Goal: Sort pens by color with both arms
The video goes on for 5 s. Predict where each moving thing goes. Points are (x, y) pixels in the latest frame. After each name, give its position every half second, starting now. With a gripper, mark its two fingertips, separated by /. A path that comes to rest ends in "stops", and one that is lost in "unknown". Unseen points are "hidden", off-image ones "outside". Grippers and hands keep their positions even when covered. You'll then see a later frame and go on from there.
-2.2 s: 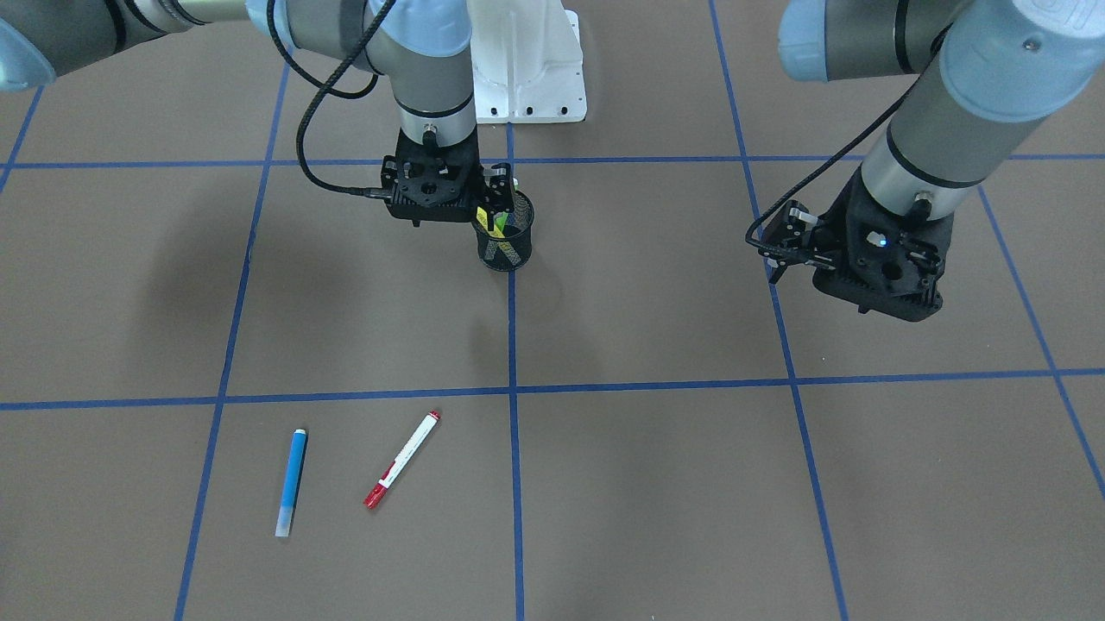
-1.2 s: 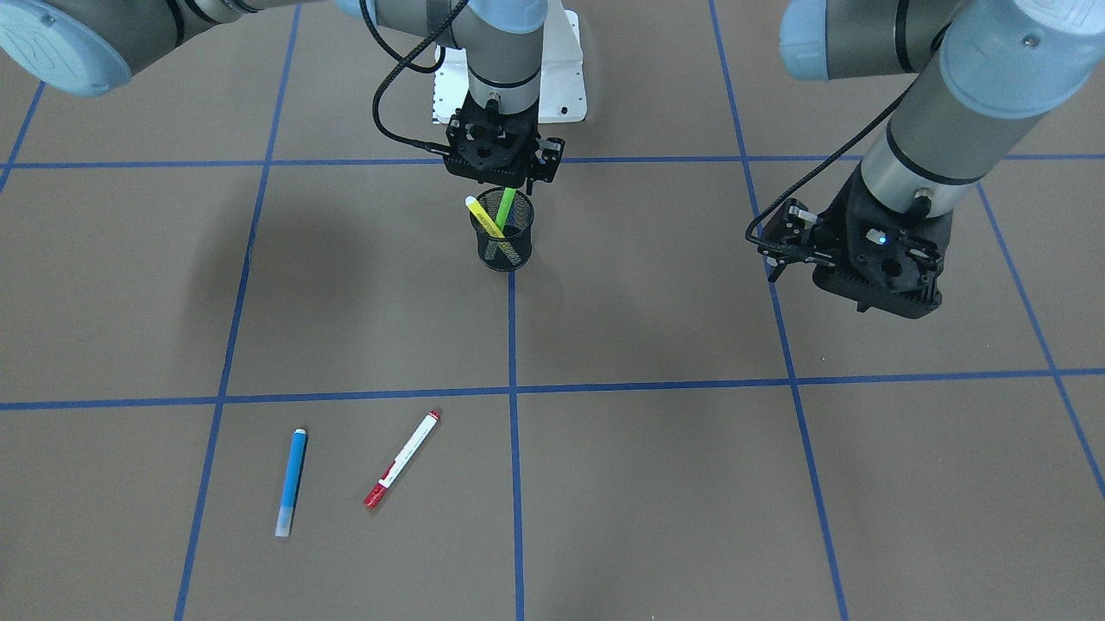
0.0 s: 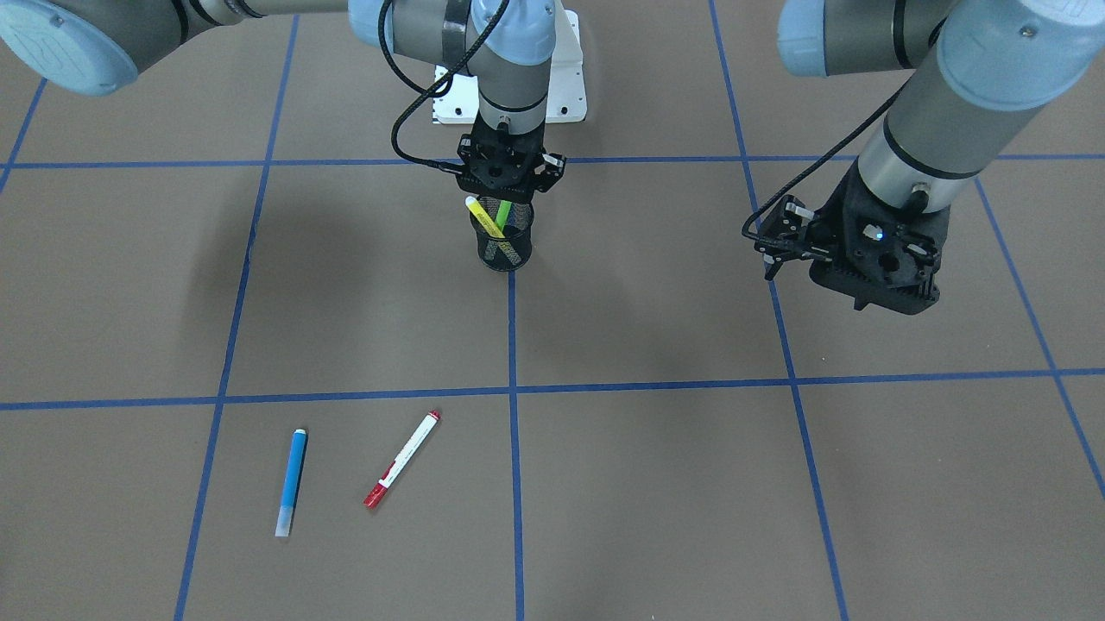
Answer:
green marker pen: (501, 223) (503, 224) (500, 223) (487, 221) (475, 232) (471, 281) (485, 367) (495, 445) (479, 460) (466, 473) (466, 473)
black mesh pen cup: (504, 231) (504, 230) (501, 233) (493, 245) stops
robot's left gripper: (854, 303)/(772, 275) (850, 303)/(768, 276) (849, 304)/(768, 277) (847, 303)/(765, 276) (842, 301)/(760, 275) (838, 297)/(756, 272) (829, 296)/(748, 271) (820, 301)/(740, 275) stops
robot's right gripper: (526, 200)/(500, 194) (519, 197)/(507, 194) (517, 193)/(506, 191) (500, 184)/(488, 182) (490, 199)/(476, 197) (472, 254)/(458, 252) (513, 359)/(499, 356) (506, 425)/(492, 423) (476, 444)/(462, 443) (496, 442)/(443, 439) (487, 454)/(411, 453)

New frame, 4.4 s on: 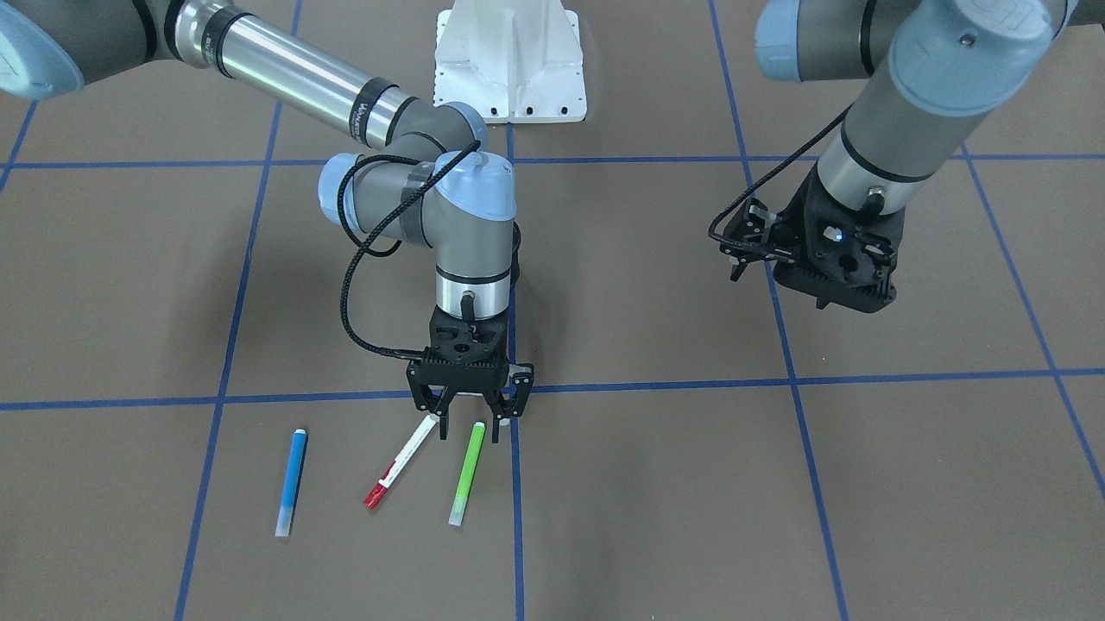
robot's left gripper: (816, 302)/(737, 276) (813, 301)/(735, 276) (785, 281)/(708, 278) (699, 244)/(631, 261) (597, 211)/(534, 235) (530, 210)/(472, 235) (505, 228)/(454, 254) (483, 230)/(446, 247) (471, 229)/(447, 239) stops
robot's right gripper: (488, 443)/(452, 441) (494, 450)/(419, 448) (438, 465)/(357, 467) (306, 460)/(216, 471) (152, 445)/(56, 463) (21, 419)/outside outside stops

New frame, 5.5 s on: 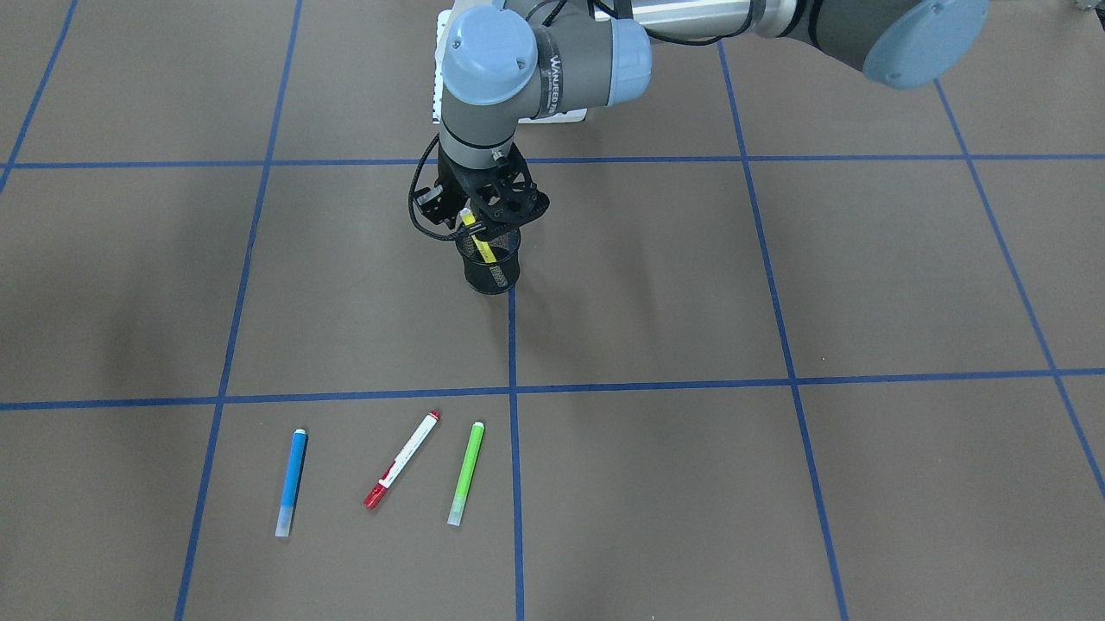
yellow marker pen: (482, 247) (482, 247) (482, 247) (483, 247) (485, 240) (487, 226) (490, 211) (494, 204) (500, 209) (504, 234) (505, 337)
robot's left gripper: (476, 214)/(450, 225) (480, 216)/(455, 227) (483, 216)/(458, 226) (479, 210)/(455, 220) (474, 213)/(461, 218) (473, 213)/(462, 217) (477, 186)/(466, 190) (484, 130)/(472, 133) (499, 122)/(484, 122) (517, 179)/(502, 175) (529, 288)/(514, 282)

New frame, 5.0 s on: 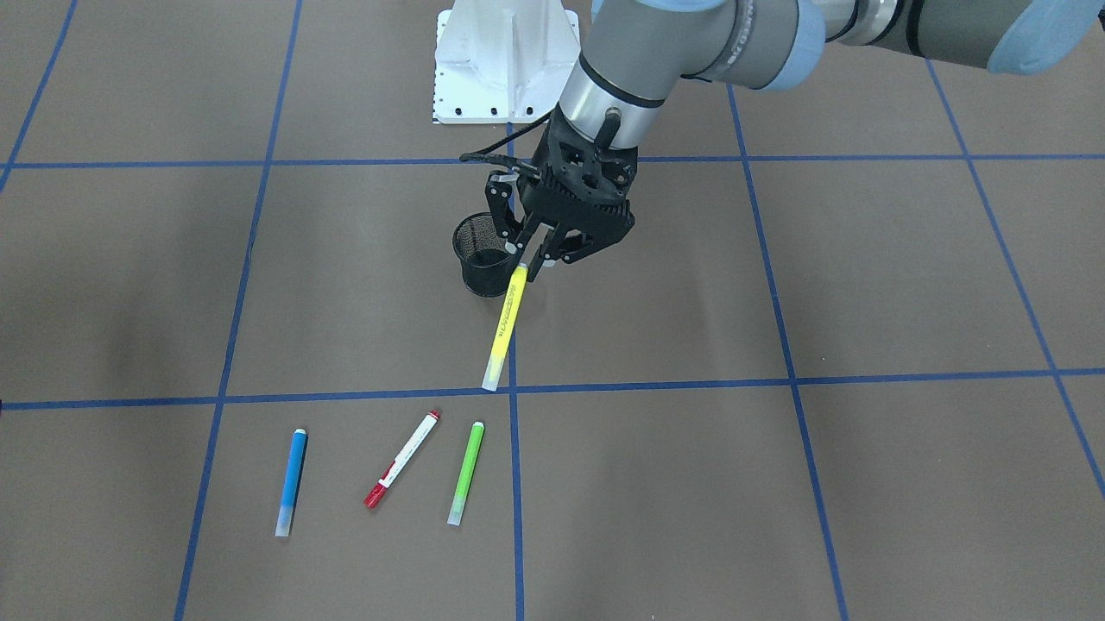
yellow marker pen: (504, 328) (513, 429) (516, 493) (509, 487) (510, 483) stops
robot's left gripper: (527, 278)/(512, 272) (553, 389)/(539, 383) (540, 452)/(527, 446) (533, 443)/(521, 437) (554, 443)/(498, 418) (563, 445)/(499, 418) (682, 457)/(612, 432) (881, 462)/(806, 432) (1077, 390)/(993, 366) outside outside
robot's right gripper: outside outside (8, 411)/outside (13, 411)/outside (16, 411)/outside (15, 411)/outside outside outside outside outside outside

